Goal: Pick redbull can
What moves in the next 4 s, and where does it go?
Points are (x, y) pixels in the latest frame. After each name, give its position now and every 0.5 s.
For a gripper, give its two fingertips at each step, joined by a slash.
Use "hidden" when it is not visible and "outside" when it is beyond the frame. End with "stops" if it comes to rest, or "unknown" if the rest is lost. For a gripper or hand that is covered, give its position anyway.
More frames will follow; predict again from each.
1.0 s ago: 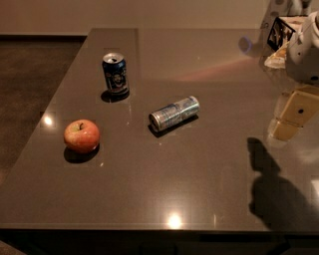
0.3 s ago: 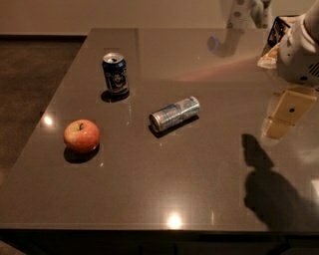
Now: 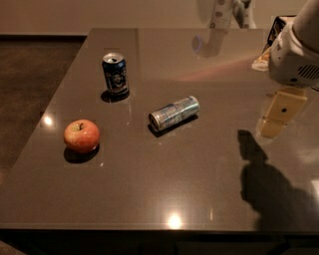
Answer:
silver Red Bull can: (174, 114) (173, 112) (173, 112) (173, 113) (173, 114) (173, 116) (171, 115) (180, 98) (186, 83)
robot gripper: (263, 141)/(253, 67) (248, 137)/(234, 71) (231, 135)/(214, 75) (213, 133)/(193, 79) (194, 132)/(172, 83) (182, 131)/(169, 102) (175, 127)/(167, 105) (184, 111)/(176, 90) (190, 96)/(182, 75)

